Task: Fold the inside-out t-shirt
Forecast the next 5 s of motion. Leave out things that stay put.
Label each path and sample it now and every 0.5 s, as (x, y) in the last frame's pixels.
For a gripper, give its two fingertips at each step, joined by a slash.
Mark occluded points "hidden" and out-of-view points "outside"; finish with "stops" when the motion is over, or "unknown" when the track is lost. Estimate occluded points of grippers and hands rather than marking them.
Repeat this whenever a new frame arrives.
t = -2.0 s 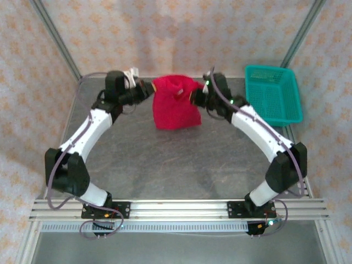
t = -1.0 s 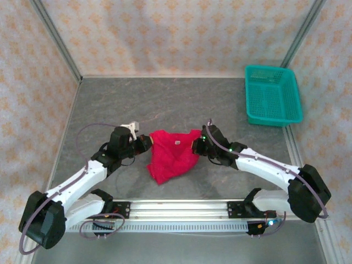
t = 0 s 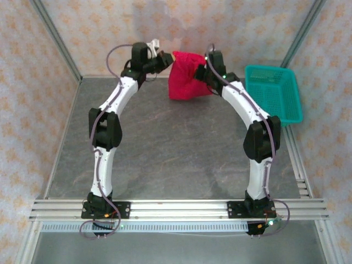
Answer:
red t-shirt: (190, 77) (190, 105) (190, 127) (188, 125) (188, 125) (188, 125) (188, 125) (188, 125) stops
robot's left gripper: (174, 58)/(174, 58) (180, 122)/(180, 122) (177, 108)/(177, 108) (164, 118)/(169, 116) (161, 109)/(166, 108) (164, 116)/(167, 115) (164, 117)/(167, 116) (165, 118)/(167, 117) (168, 123)/(170, 123) (162, 130)/(165, 130) (187, 117)/(189, 117)
robot's right gripper: (198, 72)/(199, 72) (198, 132)/(199, 132) (206, 121)/(206, 121) (202, 118)/(204, 119) (206, 124)/(220, 129) (198, 141)/(208, 145) (198, 139)/(203, 141) (195, 137)/(195, 137) (182, 118)/(182, 118) (165, 115)/(174, 118) (214, 99)/(221, 104)

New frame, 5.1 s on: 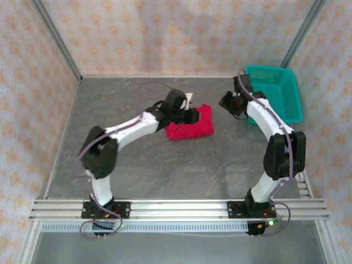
red t-shirt: (190, 123) (182, 122) (181, 123) (184, 124) (185, 124) (178, 121) (175, 119) (175, 119) (167, 117) (147, 111) (127, 104)
robot's left gripper: (197, 117)/(199, 117) (175, 121)/(175, 121) (173, 124)/(174, 124) (161, 126)/(161, 126) (178, 111)/(178, 111) (167, 118)/(168, 117) (139, 114)/(152, 108) (110, 115)/(130, 111) (172, 116)/(189, 114) (151, 111)/(164, 104) (117, 104)/(129, 94)
robot's right gripper: (221, 104)/(226, 107) (208, 115)/(211, 118) (193, 118)/(194, 118) (204, 124)/(207, 126) (200, 114)/(202, 116) (195, 124)/(199, 128) (187, 113)/(204, 120) (235, 113)/(256, 120) (230, 122)/(249, 129) (226, 125)/(244, 133) (225, 128)/(243, 135)

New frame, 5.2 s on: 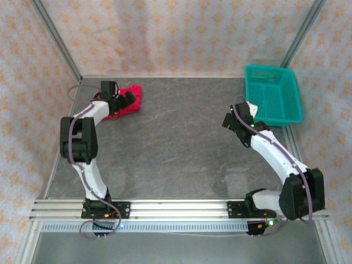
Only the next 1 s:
robot's left gripper: (118, 108)/(132, 99) (105, 126)/(126, 124) (108, 127)/(127, 126)
robot's right gripper: (231, 121)/(250, 128) (240, 133)/(260, 137) (239, 124)/(259, 129)

